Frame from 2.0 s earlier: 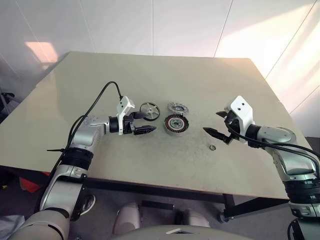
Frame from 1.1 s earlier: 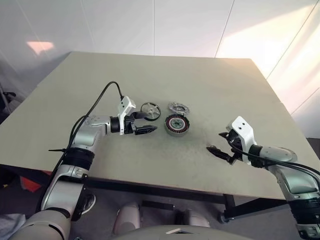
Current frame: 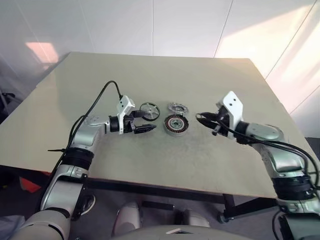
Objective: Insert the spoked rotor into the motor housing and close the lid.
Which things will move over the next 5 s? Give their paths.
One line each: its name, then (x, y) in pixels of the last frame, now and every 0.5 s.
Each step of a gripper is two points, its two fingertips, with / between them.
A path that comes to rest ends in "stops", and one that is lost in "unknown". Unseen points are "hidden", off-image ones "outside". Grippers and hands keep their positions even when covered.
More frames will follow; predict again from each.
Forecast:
small metal bearing ring: (198, 116) (183, 116) (174, 119) (175, 122) stops
left gripper: (157, 126)/(149, 113) (154, 126)/(146, 113) (154, 125)/(145, 113) (152, 124)/(143, 112) (150, 120)/(139, 110) (151, 114)/(141, 109) (159, 113)/(154, 112) (153, 109)/(150, 111) (148, 98)/(147, 101) (147, 100)/(146, 103) (142, 104)/(142, 106)
right gripper: (197, 119)/(199, 114) (182, 119)/(185, 114) (172, 121)/(175, 116) (174, 122)/(178, 118) (172, 123)/(180, 117) (171, 123)/(182, 113) (174, 119)/(185, 109) (179, 118)/(190, 109) (175, 121)/(183, 113) (178, 118)/(179, 116) (175, 123)/(177, 121)

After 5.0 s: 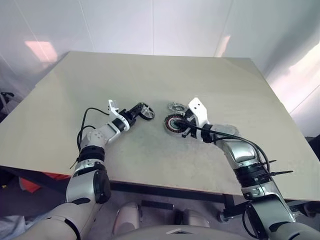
spoked rotor: (146, 112) (145, 112) (152, 114) (166, 117) (179, 119) (178, 119) (177, 123) (177, 123) (175, 123) (174, 122) (173, 121)
left gripper: (142, 104)/(142, 106) (144, 109)/(142, 110) (152, 110)/(149, 112) (164, 110)/(162, 113) (177, 110)/(175, 113) (165, 109)/(163, 115) (158, 113)/(157, 118) (153, 112)/(151, 116) (153, 113)/(152, 116) (151, 115)/(150, 117) (150, 115)/(149, 117)
right gripper: (175, 123)/(177, 121) (178, 120)/(180, 118) (185, 116)/(187, 114) (198, 113)/(200, 111) (210, 110)/(212, 109) (201, 109)/(203, 107) (177, 115)/(178, 113) (176, 125)/(178, 124) (189, 110)/(190, 108) (188, 119)/(189, 116) (182, 118)/(182, 116)

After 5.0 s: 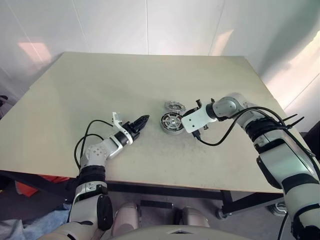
spoked rotor: (173, 121) (170, 122) (167, 121) (164, 121) (157, 122) (159, 121) (164, 122) (165, 122) (163, 122) (161, 122) (159, 121)
round motor housing: (173, 124) (170, 124) (167, 124) (163, 122) (157, 124) (159, 124) (164, 124) (165, 124) (163, 124) (161, 124) (159, 123)
silver motor lid: (175, 106) (173, 107) (171, 106) (179, 115) hidden (183, 127) (188, 126) (189, 126) (188, 125) (187, 124) (180, 121)
right gripper: (182, 118)/(182, 116) (179, 118)/(180, 116) (177, 119)/(178, 118) (174, 125)/(174, 123) (163, 125)/(164, 123) (167, 121)/(169, 119) (192, 122)/(194, 121) (191, 136)/(193, 134) (189, 133)/(189, 127) (187, 130)/(185, 121) (180, 123)/(180, 112)

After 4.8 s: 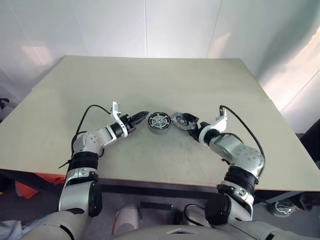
silver motor lid: (183, 121) (175, 120) (166, 119) (161, 118) (161, 119) (161, 119) (163, 122) (161, 124) (162, 123) stops
left gripper: (149, 112)/(147, 113) (146, 110)/(144, 112) (142, 108)/(141, 110) (137, 106)/(136, 108) (137, 107)/(136, 109) (137, 109)/(136, 110) (138, 109)/(137, 111) stops
right gripper: (184, 127)/(182, 115) (174, 117)/(178, 109) (164, 107)/(174, 103) (156, 107)/(171, 103) (154, 114)/(167, 107) (153, 119)/(166, 110) (155, 122)/(168, 113) (154, 125)/(166, 116) (155, 124)/(166, 115) stops

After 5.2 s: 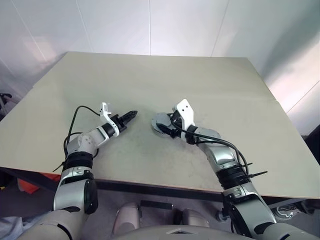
round motor housing: (163, 127) (164, 127) (165, 127) (165, 128) (165, 128) (166, 133) (165, 130) stops
silver motor lid: (163, 122) (164, 123) (164, 123) (164, 124) (164, 124) (166, 130) (165, 127) (166, 128) (166, 127) stops
left gripper: (138, 111)/(137, 113) (138, 111)/(137, 113) (138, 111)/(137, 113) (146, 112)/(145, 114) (156, 113)/(154, 115) (154, 125)/(153, 127) (143, 104)/(142, 106) (139, 104)/(138, 106) (139, 106)/(138, 108) stops
right gripper: (156, 124)/(167, 114) (156, 124)/(168, 114) (157, 125)/(168, 115) (158, 126)/(169, 116) (158, 126)/(169, 116) (159, 131)/(169, 121) (158, 128)/(169, 119) (160, 130)/(170, 119) (160, 128)/(170, 119) stops

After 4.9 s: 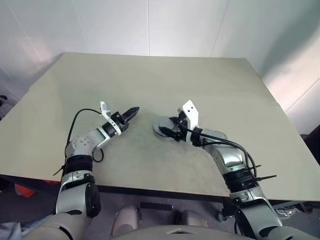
right gripper: (158, 127)/(169, 118) (158, 127)/(169, 117) (159, 125)/(170, 115) (160, 126)/(170, 116) (161, 127)/(171, 117) (161, 127)/(172, 117) stops

